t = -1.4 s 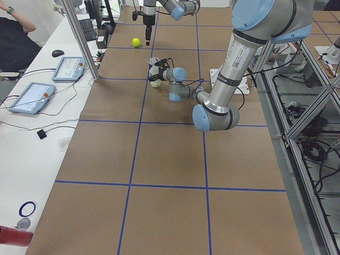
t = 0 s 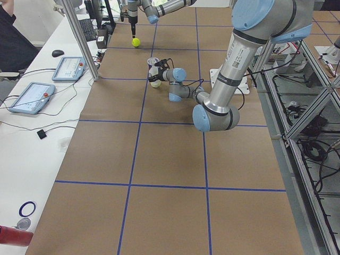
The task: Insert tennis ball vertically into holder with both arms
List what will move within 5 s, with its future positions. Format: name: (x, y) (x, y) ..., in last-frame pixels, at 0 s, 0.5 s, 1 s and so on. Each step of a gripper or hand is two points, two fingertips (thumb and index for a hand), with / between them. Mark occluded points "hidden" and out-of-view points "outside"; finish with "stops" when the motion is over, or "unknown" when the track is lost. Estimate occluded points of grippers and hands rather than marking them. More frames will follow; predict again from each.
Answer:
yellow tennis ball: (136, 43) (136, 43) (136, 43) (135, 42) (131, 39) (126, 36) (126, 36) (132, 41) (139, 46) (143, 50) (147, 53)
robot's right gripper: (134, 38)/(134, 33) (137, 43)/(136, 37) (137, 45)/(136, 39) (137, 46)/(136, 40) (130, 41)/(130, 37) (121, 36)/(122, 33) (124, 38)/(125, 35) (129, 42)/(131, 39) (136, 48)/(139, 45) (144, 53)/(146, 51) (148, 58)/(150, 55)

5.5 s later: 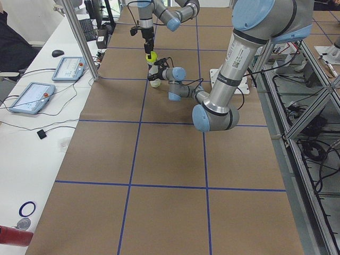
yellow tennis ball: (151, 57) (152, 64) (154, 70) (154, 72) (154, 74) stops
hand on the left: outside outside outside outside outside outside outside outside outside (25, 59)/(29, 61) (22, 52)/(26, 54)
hand on the right: outside outside outside outside outside outside outside (2, 11)/(0, 8) (12, 34)/(11, 37) (20, 53)/(20, 59) (21, 54)/(19, 60)
robot's left gripper: (149, 77)/(158, 72) (149, 77)/(158, 73) (149, 77)/(158, 73) (149, 77)/(158, 72) (153, 83)/(163, 78) (149, 89)/(160, 83) (124, 96)/(135, 87) (107, 115)/(117, 105) (107, 135)/(117, 122) (110, 153)/(120, 138) (120, 176)/(129, 159)
robot's right gripper: (149, 60)/(152, 56) (149, 59)/(152, 54) (150, 57)/(153, 53) (150, 57)/(153, 52) (150, 50)/(153, 46) (147, 34)/(150, 31) (147, 24)/(148, 20) (148, 15)/(148, 10) (149, 12)/(149, 7) (150, 13)/(151, 8) (158, 13)/(159, 9)

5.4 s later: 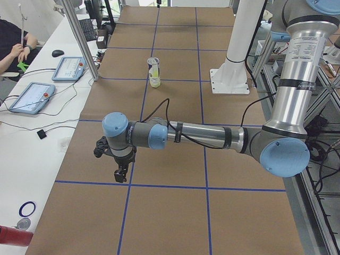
robot's left gripper: (125, 180)/(133, 163) (126, 181)/(134, 163) (127, 182)/(135, 164) (128, 181)/(135, 163) (128, 181)/(135, 163) (128, 184)/(135, 165) (132, 188)/(138, 169) (135, 190)/(140, 171) (137, 192)/(142, 172) stops
robot's right gripper: (160, 9)/(161, 6) (164, 7)/(166, 4) (166, 8)/(167, 5) (166, 6)/(166, 2) stops

